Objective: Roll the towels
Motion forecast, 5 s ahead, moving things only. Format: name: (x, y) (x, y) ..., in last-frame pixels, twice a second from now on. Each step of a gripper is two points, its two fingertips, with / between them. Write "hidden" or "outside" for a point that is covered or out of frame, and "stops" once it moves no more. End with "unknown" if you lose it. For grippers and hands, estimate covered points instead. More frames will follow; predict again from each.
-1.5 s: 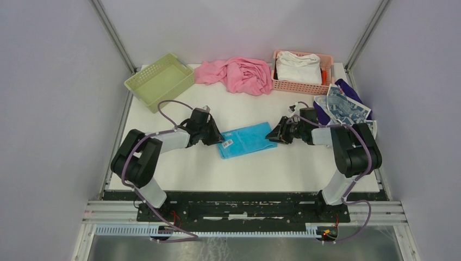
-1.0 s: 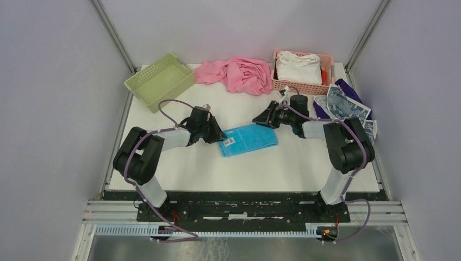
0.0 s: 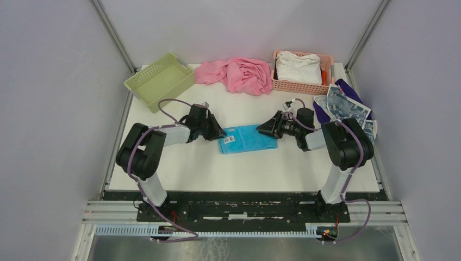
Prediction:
blue towel: (248, 139) (243, 136) (238, 131) (239, 131) (240, 132) (238, 136) (237, 138) (238, 138) (239, 138) (242, 135) (244, 133)
robot's left gripper: (222, 135)/(225, 134) (223, 134)/(225, 132) (216, 122)/(226, 117) (207, 138)/(218, 133) (215, 138)/(225, 133) (221, 114)/(232, 111) (212, 122)/(225, 118) (221, 140)/(232, 138) (223, 146)/(232, 145) (220, 145)/(231, 143) (207, 145)/(223, 140)
robot's right gripper: (257, 129)/(259, 132) (263, 144)/(265, 147) (251, 133)/(256, 134) (254, 118)/(264, 118) (253, 126)/(262, 126) (244, 158)/(253, 157) (250, 139)/(259, 136) (235, 114)/(241, 115) (248, 116)/(251, 119) (253, 113)/(258, 115) (246, 140)/(254, 137)

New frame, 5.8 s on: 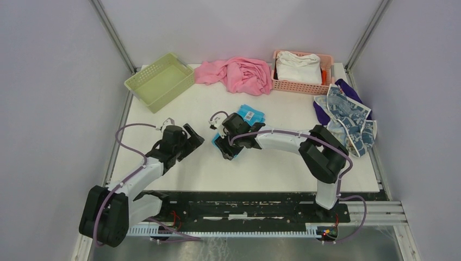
robot's left gripper: (189, 150)/(202, 139) (193, 151)/(206, 140) (201, 149)/(212, 137) (211, 152)/(219, 141) (212, 153)/(219, 144) (211, 149)/(215, 145) (206, 148)/(211, 142) (196, 152)/(205, 142) (210, 148)/(218, 141) (213, 146)/(221, 137) (216, 142)/(219, 137)
robot's right gripper: (225, 156)/(231, 149) (229, 155)/(234, 149) (231, 154)/(231, 154) (230, 156)/(230, 156) (229, 155)/(229, 155) (227, 160)/(227, 160) (230, 155)/(230, 155) (233, 153)/(233, 153) stops

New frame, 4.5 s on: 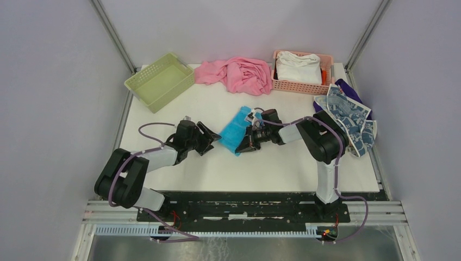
blue towel: (240, 131) (238, 133) (236, 134) (234, 137) (234, 136) (232, 138) (230, 140) (229, 138) (231, 137) (232, 136) (233, 134)
robot's left gripper: (214, 146)/(221, 137) (216, 142)/(219, 137) (217, 143)/(217, 143) (213, 147)/(213, 147) (212, 147)/(212, 147) (210, 147)/(210, 147) (198, 152)/(205, 140) (196, 157)/(203, 146) (205, 153)/(211, 145) (210, 146)/(215, 138) (212, 143)/(215, 139)
robot's right gripper: (236, 151)/(236, 151) (235, 153)/(235, 153) (232, 155)/(235, 153) (222, 159)/(228, 150) (226, 164)/(228, 159) (226, 162)/(226, 162) (223, 158)/(223, 158) (226, 156)/(226, 156) (225, 155)/(225, 155) (225, 155)/(225, 155) (228, 149)/(231, 148)

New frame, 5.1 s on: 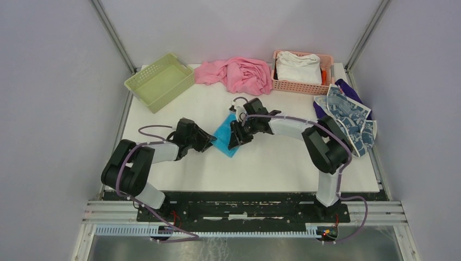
blue towel: (233, 133) (234, 133) (235, 133) (233, 132) (231, 132) (225, 148) stops
robot's left gripper: (212, 143)/(215, 139) (212, 143)/(215, 138) (212, 143)/(215, 138) (212, 143)/(215, 138) (211, 141)/(214, 137) (198, 153)/(205, 144) (192, 158)/(202, 148) (199, 161)/(208, 150) (206, 156)/(210, 152) (203, 156)/(210, 150) (197, 161)/(206, 150)
robot's right gripper: (228, 148)/(232, 147) (224, 156)/(228, 150) (226, 152)/(229, 146) (227, 153)/(231, 146) (229, 147)/(229, 147) (220, 167)/(220, 167) (222, 163)/(222, 163) stops

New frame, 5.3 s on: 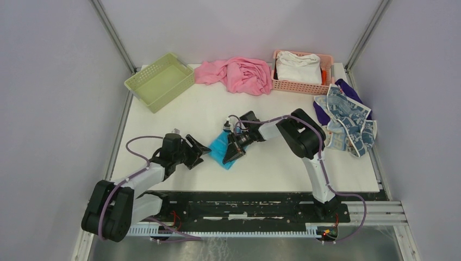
blue towel: (228, 149) (228, 148) (232, 144) (233, 142) (232, 143) (233, 141) (235, 139) (237, 140) (233, 140) stops
robot's left gripper: (203, 159)/(210, 150) (210, 155)/(213, 151) (213, 153)/(216, 148) (213, 152)/(217, 148) (212, 153)/(218, 145) (211, 154)/(218, 144) (216, 148)/(222, 140) (222, 144)/(224, 141) (214, 146)/(216, 144) stops
robot's right gripper: (225, 163)/(225, 163) (225, 162)/(226, 163) (227, 159)/(233, 155) (225, 161)/(231, 152) (228, 158)/(228, 158) (228, 154)/(228, 154) (231, 152)/(231, 152) (233, 153)/(234, 154) (233, 156)/(239, 151) (223, 162)/(227, 152) (224, 160)/(228, 152)

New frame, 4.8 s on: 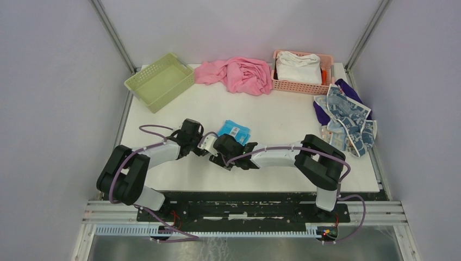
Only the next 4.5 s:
blue towel: (231, 141) (229, 146) (228, 149) (231, 149) (235, 148) (237, 149) (237, 150) (237, 150) stops
robot's left gripper: (212, 149)/(214, 146) (211, 148)/(213, 146) (201, 157)/(209, 146) (204, 158)/(212, 147) (214, 155)/(222, 146) (222, 150)/(227, 144) (226, 148)/(231, 143) (226, 148)/(231, 143) (223, 150)/(228, 144) (208, 156)/(217, 146)
robot's right gripper: (223, 161)/(228, 152) (227, 154)/(227, 154) (230, 160)/(230, 160) (235, 159)/(235, 159) (237, 159)/(237, 159) (239, 158)/(239, 159) (242, 158)/(250, 151) (237, 159)/(243, 149) (241, 161)/(242, 158) (234, 163)/(236, 161)

